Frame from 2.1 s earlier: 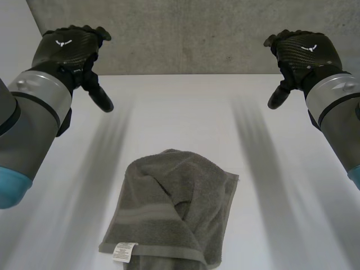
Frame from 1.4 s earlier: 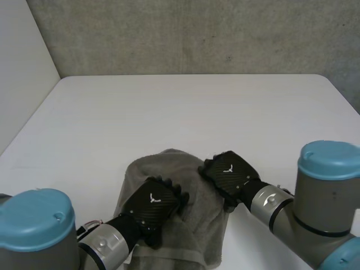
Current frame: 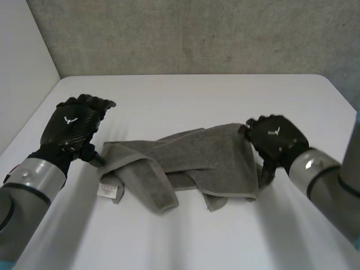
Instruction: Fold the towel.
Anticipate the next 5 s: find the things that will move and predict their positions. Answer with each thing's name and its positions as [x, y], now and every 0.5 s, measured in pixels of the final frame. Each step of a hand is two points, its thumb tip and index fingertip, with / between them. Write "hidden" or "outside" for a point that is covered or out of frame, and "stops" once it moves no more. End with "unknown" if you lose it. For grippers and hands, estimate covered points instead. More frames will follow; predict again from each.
gray towel: [188, 164] [188, 164] [188, 160] [187, 122] [180, 42] [174, 124] [179, 155] [180, 155] [180, 155] [179, 153] [178, 152]
left robot hand: [102, 164]/[114, 105] [146, 210]/[174, 171] [138, 181]/[153, 162] [110, 132]/[119, 114] outside [79, 129]/[80, 105] [91, 165]/[93, 129] [99, 165]/[111, 125] [96, 171]/[111, 147] [86, 162]/[96, 140] [81, 161]/[90, 137]
right robot hand: [264, 184]/[241, 130] [260, 207]/[238, 163] [266, 179]/[249, 147] [278, 146]/[260, 117] outside [249, 138]/[223, 110] [254, 188]/[230, 152] [266, 193]/[247, 143] [265, 203]/[245, 154] [261, 213]/[243, 167] [260, 204]/[245, 172]

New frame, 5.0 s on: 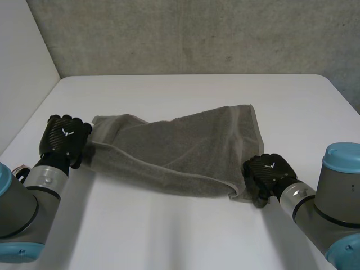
gray towel: [178, 152] [178, 152] [177, 149] [182, 148] [197, 156] [172, 43] [181, 137] [182, 142] stops
left robot hand: [81, 161]/[90, 137] [81, 161]/[90, 137] [76, 157]/[85, 132] [72, 146]/[79, 122] [75, 131]/[82, 110] [58, 49]/[56, 21] [86, 152]/[92, 127] [84, 168]/[91, 143] stops
right robot hand: [260, 204]/[245, 172] [260, 197]/[247, 169] [267, 178]/[254, 153] [280, 142]/[267, 116] [292, 105]/[277, 85] [299, 44]/[289, 14] [281, 158]/[264, 132] [280, 177]/[260, 144] [277, 175]/[255, 139] [277, 170]/[256, 133] [271, 172]/[251, 136]

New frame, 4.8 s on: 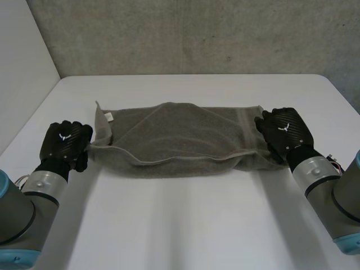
gray towel: [183, 140] [184, 144] [184, 144] [184, 144] [185, 146] [188, 150] [190, 153] [189, 150] [190, 150] [193, 149] [196, 149]
left robot hand: [82, 168]/[89, 143] [82, 168]/[89, 143] [81, 167]/[89, 142] [80, 166]/[88, 141] [78, 163]/[85, 138] [73, 157]/[80, 132] [75, 150]/[80, 122] [96, 138]/[95, 93] [92, 135]/[90, 81] [94, 147]/[94, 96] [96, 159]/[98, 111]
right robot hand: [277, 160]/[258, 121] [262, 190]/[241, 157] [269, 189]/[250, 160] [276, 189]/[259, 163] [282, 183]/[265, 160] [284, 168]/[265, 147] [282, 153]/[262, 131] [270, 139]/[253, 103] [285, 123]/[269, 79] [295, 140]/[281, 105] [306, 157]/[293, 131]

